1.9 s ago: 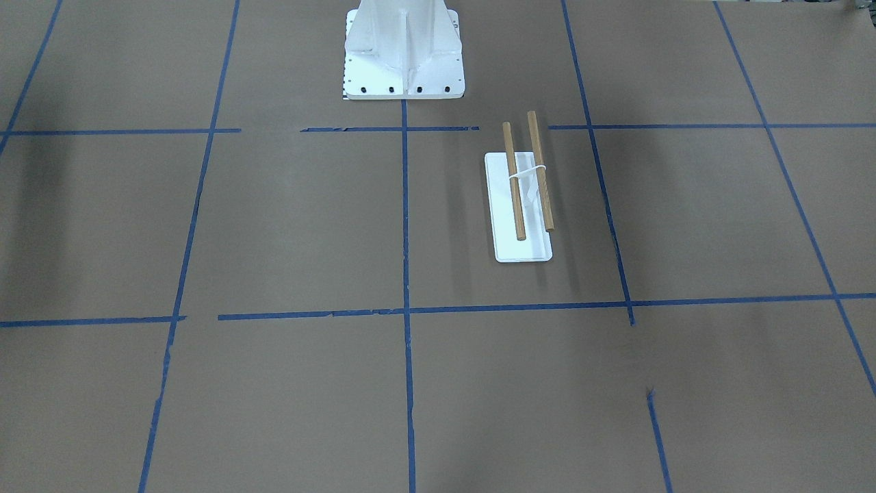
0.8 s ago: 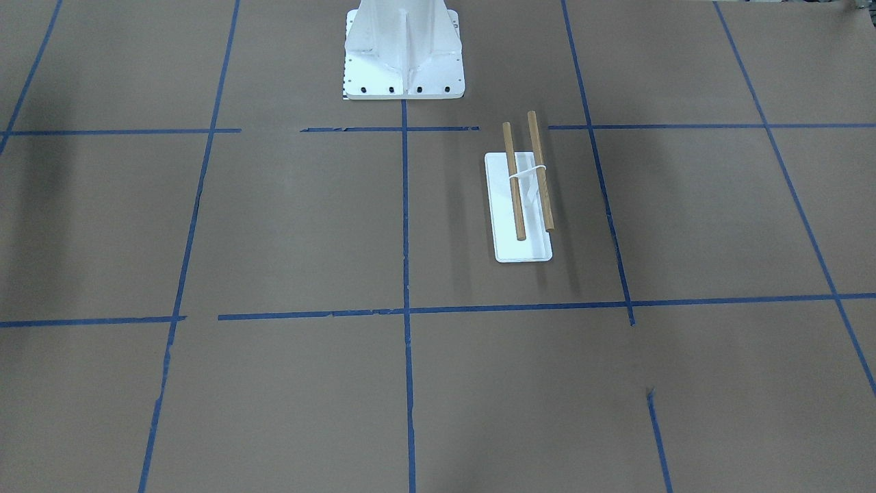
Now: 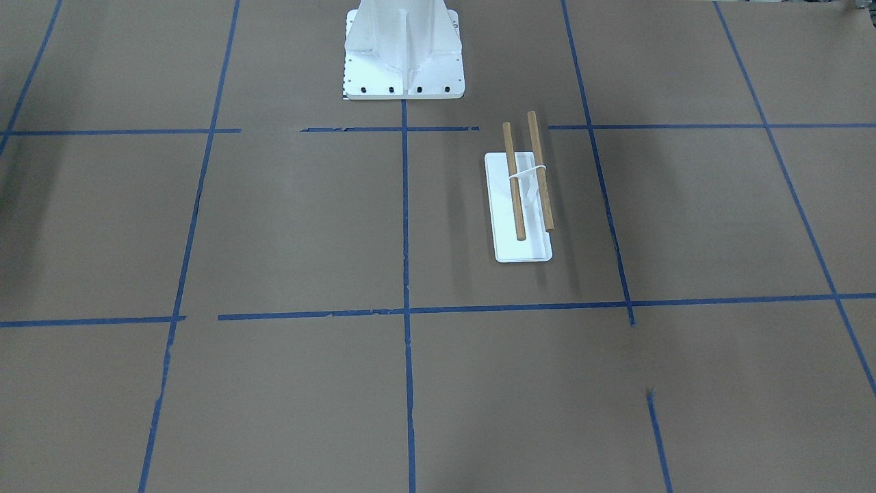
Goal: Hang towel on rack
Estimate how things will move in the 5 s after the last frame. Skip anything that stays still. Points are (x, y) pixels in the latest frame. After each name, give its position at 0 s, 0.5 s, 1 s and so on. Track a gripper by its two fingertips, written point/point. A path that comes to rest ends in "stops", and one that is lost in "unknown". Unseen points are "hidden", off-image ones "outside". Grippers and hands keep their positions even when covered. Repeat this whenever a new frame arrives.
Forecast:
robot's left gripper: outside outside outside outside outside outside outside outside outside outside (857, 217)/(809, 211)

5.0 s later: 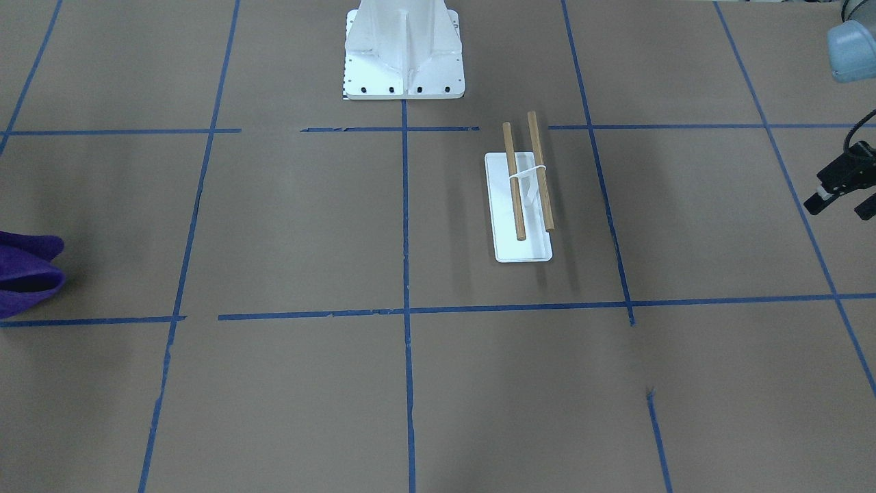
purple towel: (19, 273) (139, 243) (259, 214) (379, 185) (401, 181) (417, 179) (420, 180) (417, 182) (419, 180) (423, 179) (439, 174)
robot's left gripper: (857, 217)/(809, 211) (721, 223)/(683, 228) (628, 209)/(591, 223) (536, 174)/(504, 200) (479, 143)/(447, 173) (452, 126)/(418, 155) (435, 120)/(405, 145) (420, 130)/(411, 138) (416, 132)/(415, 133) (419, 133)/(417, 134) (444, 118)/(442, 119)
robot's right gripper: outside (115, 189)/(115, 189) (270, 144)/(270, 144) (363, 118)/(363, 118) (401, 109)/(401, 109) (415, 101)/(415, 101) (417, 100)/(417, 100) (420, 98)/(420, 98) (427, 100)/(418, 105) (405, 90)/(388, 102) (315, 86)/(283, 108)

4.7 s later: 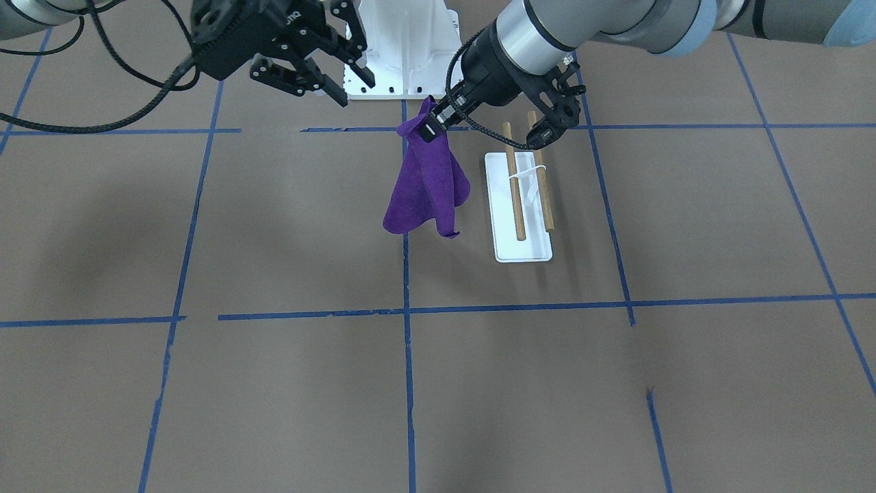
purple towel: (426, 178) (450, 171) (474, 165) (498, 173) (522, 179) (539, 185) (539, 193) (529, 201) stops
robot's left gripper: (426, 134)/(424, 135) (461, 106)/(459, 106) (484, 107)/(482, 106) (517, 121)/(515, 121) (566, 140)/(564, 139) (601, 150)/(599, 149) (613, 168)/(603, 166) (638, 175)/(595, 169) (682, 199)/(637, 187) (822, 237)/(768, 221) outside
robot's right gripper: (372, 83)/(347, 101) (286, 98)/(248, 123) (268, 113)/(220, 143) (264, 124)/(211, 155) (263, 131)/(209, 162) (262, 133)/(207, 163) (259, 133)/(205, 163) (249, 135)/(194, 165) (153, 178)/(98, 196) (23, 233)/outside outside

